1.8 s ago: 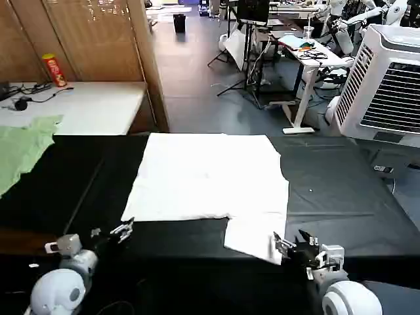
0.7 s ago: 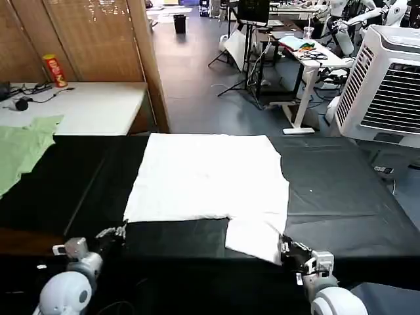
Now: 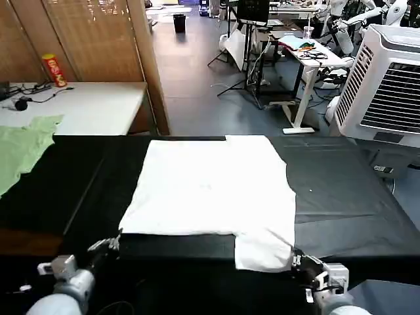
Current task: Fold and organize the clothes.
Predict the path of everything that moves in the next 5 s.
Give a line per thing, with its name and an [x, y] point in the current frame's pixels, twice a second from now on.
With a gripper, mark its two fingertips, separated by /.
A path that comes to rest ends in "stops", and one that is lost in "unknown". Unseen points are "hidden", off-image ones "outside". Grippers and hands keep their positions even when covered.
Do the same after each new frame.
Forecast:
white T-shirt: [217, 196] [214, 189] [212, 182] [209, 177] [209, 177] [210, 177] [209, 179] [207, 184] [206, 199] stops
robot's left gripper: [122, 231]/[122, 231] [114, 227]/[114, 227] [127, 195]/[127, 195] [113, 190]/[135, 187] [111, 193]/[132, 190] [117, 204]/[138, 201] [129, 206]/[129, 206] [122, 215]/[122, 215] [104, 237]/[128, 237] [103, 233]/[127, 233] [101, 226]/[125, 226]
robot's right gripper: [294, 245]/[294, 245] [289, 215]/[289, 215] [284, 183]/[284, 183] [266, 178]/[285, 177] [272, 191]/[292, 188] [273, 204]/[292, 201] [282, 207]/[284, 207] [291, 219]/[292, 219] [281, 235]/[304, 232] [279, 226]/[302, 222] [281, 205]/[304, 202]

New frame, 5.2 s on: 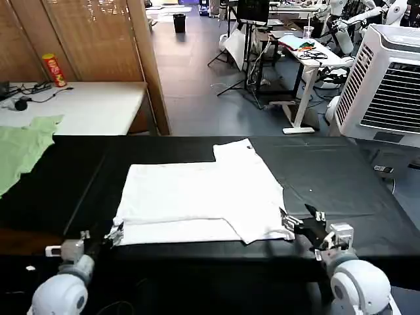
white T-shirt: [206, 199] [206, 199] [206, 199] [206, 199] [206, 199] [205, 197] [200, 201] [200, 212] stops
robot's left gripper: [102, 223]/[126, 222] [103, 201]/[125, 198] [112, 180]/[132, 176] [127, 165]/[145, 161] [138, 164]/[138, 164] [136, 160]/[136, 160] [127, 165]/[127, 165] [118, 193]/[118, 193] [106, 209]/[128, 210] [104, 210]/[127, 210] [113, 194]/[133, 191]
robot's right gripper: [281, 200]/[304, 197] [278, 179]/[298, 176] [265, 154]/[283, 152] [253, 148]/[269, 146] [253, 153]/[257, 153] [257, 148]/[257, 148] [271, 153]/[271, 153] [277, 189]/[277, 189] [266, 208]/[285, 202] [270, 188]/[291, 183] [267, 178]/[283, 177]

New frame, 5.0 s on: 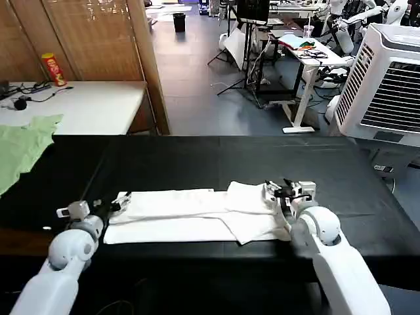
white T-shirt: [200, 215] [200, 215] [204, 213] [203, 213] [203, 213] [203, 213] [201, 213] [154, 209] [169, 210] [180, 212] [183, 212]
robot's left gripper: [113, 194]/[133, 190] [124, 191]/[124, 191] [130, 185]/[130, 185] [111, 171]/[131, 170] [114, 192]/[135, 190] [126, 207]/[133, 206] [133, 208]/[133, 208] [84, 194]/[84, 194] [130, 196]/[130, 196] [197, 202]/[197, 202] [198, 205]/[220, 208]
robot's right gripper: [266, 178]/[283, 177] [273, 182]/[273, 182] [279, 184]/[279, 184] [272, 188]/[292, 187] [278, 187]/[299, 186] [277, 183]/[298, 182] [279, 181]/[301, 180] [279, 182]/[301, 182] [284, 186]/[306, 187] [289, 192]/[312, 193] [283, 193]/[305, 193]

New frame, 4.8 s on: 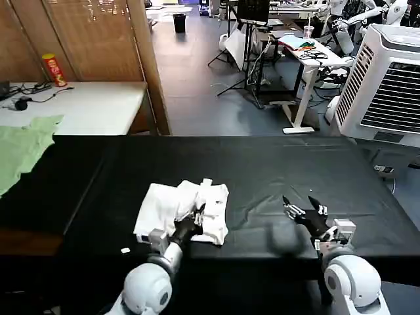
white T-shirt: [183, 212] [182, 212] [182, 212] [183, 212] [184, 212] [185, 211] [185, 211] [158, 206] [114, 197] [125, 199] [159, 208]
robot's left gripper: [194, 202]/[216, 205] [207, 198]/[229, 199] [153, 193]/[175, 193] [134, 200]/[156, 199] [132, 196]/[155, 195] [136, 199]/[155, 195] [149, 203]/[149, 203] [141, 198]/[141, 198] [87, 180]/[87, 180] [127, 182]/[127, 182] [190, 195]/[212, 199]
robot's right gripper: [286, 193]/[308, 193] [269, 194]/[291, 192] [212, 204]/[231, 193] [186, 215]/[203, 198] [219, 216]/[237, 201] [243, 203]/[265, 193] [246, 200]/[269, 191] [251, 199]/[273, 192] [247, 200]/[270, 193] [249, 205]/[272, 198] [234, 212]/[256, 206]

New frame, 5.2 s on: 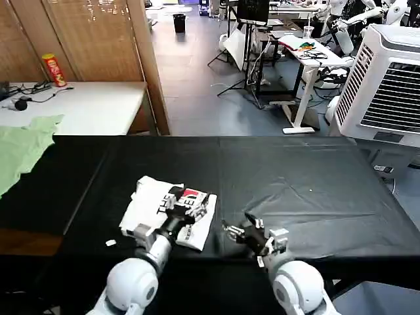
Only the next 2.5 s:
white T-shirt: [169, 212] [169, 212] [182, 207] [209, 200] [215, 199] [215, 199]
robot's left gripper: [193, 190]/[216, 195] [171, 190]/[194, 194] [152, 193]/[175, 196] [141, 197]/[165, 198] [136, 204]/[160, 204] [117, 227]/[143, 226]
robot's right gripper: [226, 216]/[247, 210] [205, 210]/[223, 208] [210, 201]/[210, 201] [241, 191]/[260, 187] [262, 191]/[284, 184] [276, 217]/[302, 212]

